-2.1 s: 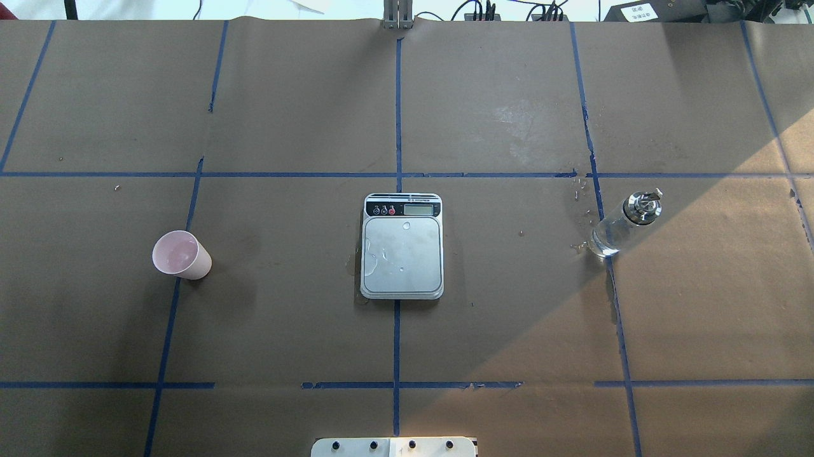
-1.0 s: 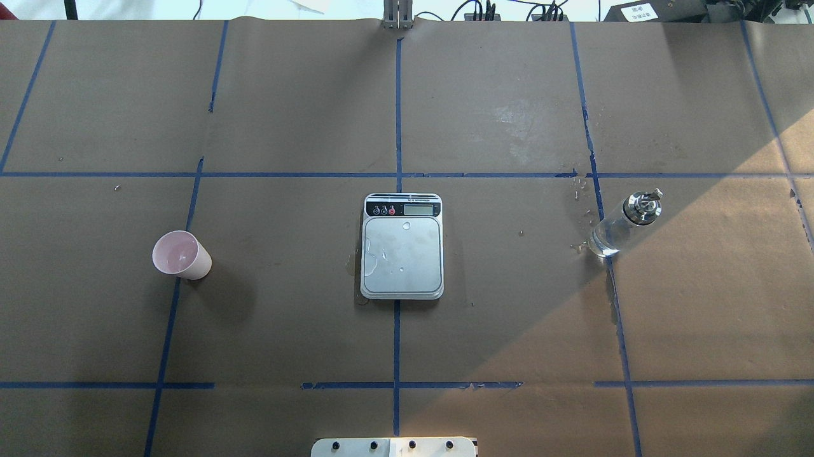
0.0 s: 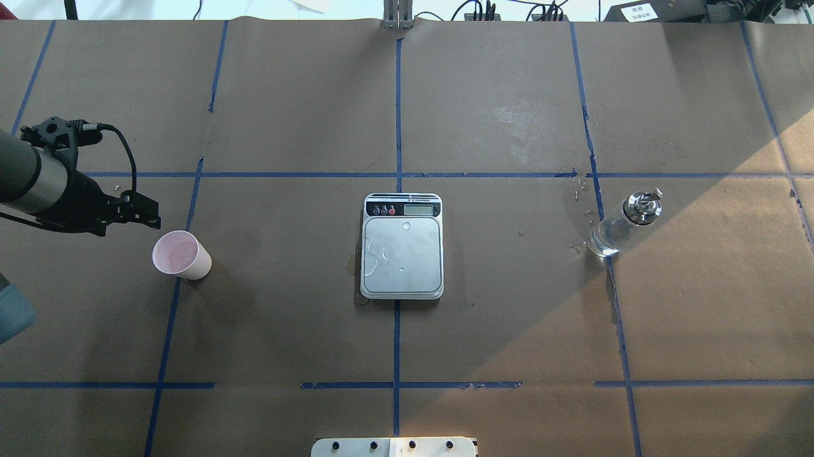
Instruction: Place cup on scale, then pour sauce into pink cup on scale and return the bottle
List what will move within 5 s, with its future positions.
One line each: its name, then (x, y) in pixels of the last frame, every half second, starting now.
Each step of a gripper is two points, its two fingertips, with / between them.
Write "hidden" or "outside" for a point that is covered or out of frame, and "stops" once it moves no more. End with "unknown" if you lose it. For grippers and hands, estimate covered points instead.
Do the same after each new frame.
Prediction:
pink cup: (182, 255) (182, 255) (182, 255) (185, 253) (224, 237) (282, 214) (328, 218) (370, 231) (402, 242) stops
robot's left gripper: (105, 228)/(156, 222) (124, 251)/(175, 246) (138, 255)/(183, 251) (160, 256)/(172, 254) (167, 242)/(169, 242) (241, 208)/(243, 208) (356, 236)/(357, 235) (383, 244)/(385, 244) (381, 248)/(384, 246) (365, 252)/(405, 234) (316, 204)/(372, 182)

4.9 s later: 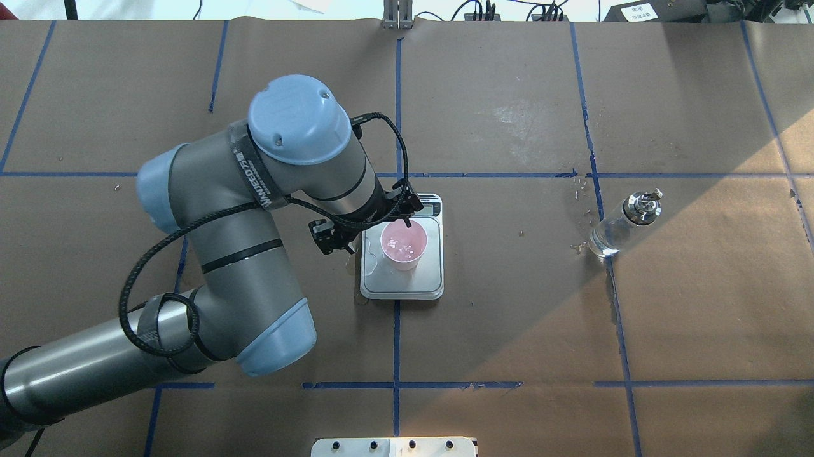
clear glass bottle with metal spout: (623, 225) (623, 225) (623, 225) (623, 225) (623, 225) (623, 225) (623, 225) (623, 225) (620, 222) (607, 204) (589, 194)
robot's left gripper: (335, 223)/(388, 200) (254, 157)/(314, 139) (165, 119)/(227, 111) (78, 96)/(141, 102) (20, 94)/(82, 113) (17, 96)/(79, 115) (18, 96)/(79, 114) (18, 94)/(79, 112) (15, 90)/(77, 108) (15, 89)/(77, 109) (6, 98)/(67, 118)
robot's right gripper: outside (771, 178)/outside (692, 222)/(750, 233) (629, 246)/(684, 257) (607, 240)/(660, 248) (592, 235)/(642, 241) (590, 233)/(639, 238) (596, 223)/(646, 229) (598, 211)/(635, 216) (589, 194)/(626, 194) (559, 190)/(597, 183)

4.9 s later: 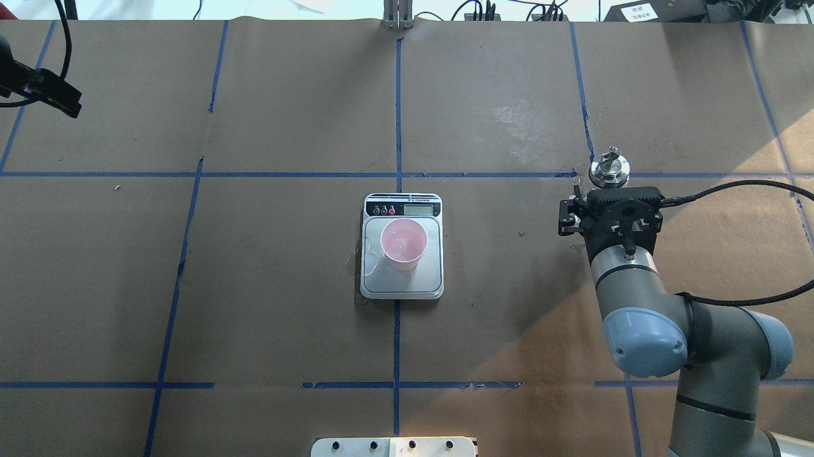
clear glass bottle with metal spout: (600, 193) (560, 198) (522, 202) (515, 195) (507, 182) (506, 172) (506, 167) (507, 171) (506, 181) (504, 192) (511, 201)
robot's left gripper: (9, 94)/(71, 114) outside/(39, 128) outside outside outside outside outside outside outside outside outside
robot's right gripper: (566, 190)/(604, 185) (539, 195)/(575, 180) (519, 200)/(545, 179) (511, 194)/(523, 172) (510, 179)/(507, 156) (518, 167)/(504, 147) (521, 161)/(501, 142) (517, 165)/(505, 145) (508, 180)/(511, 159) (493, 190)/(509, 169) (502, 200)/(532, 181)

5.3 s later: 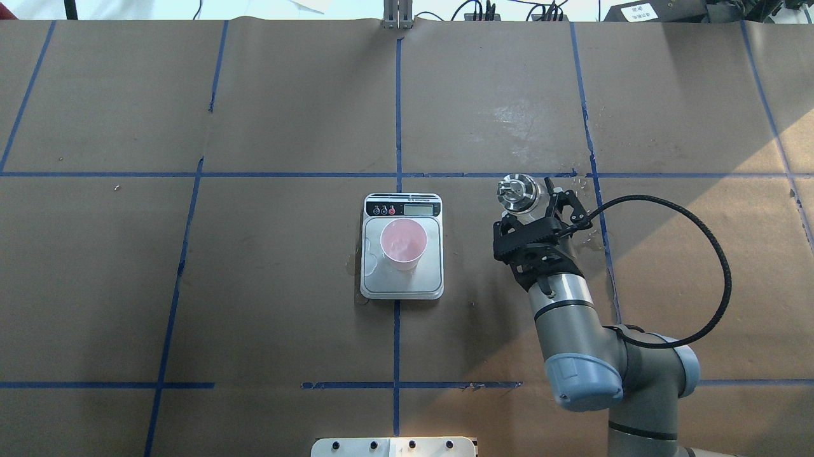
clear glass bottle with metal spout: (528, 204) (563, 204) (601, 209) (618, 215) (618, 218) stops
robot's right gripper: (511, 198)/(545, 183) (553, 200)/(590, 192) (577, 205)/(612, 205) (594, 209)/(628, 209) (595, 210)/(629, 210) (594, 212)/(629, 212) (585, 217)/(635, 216) (600, 235)/(651, 234) (636, 253)/(692, 247) (761, 209)/outside outside

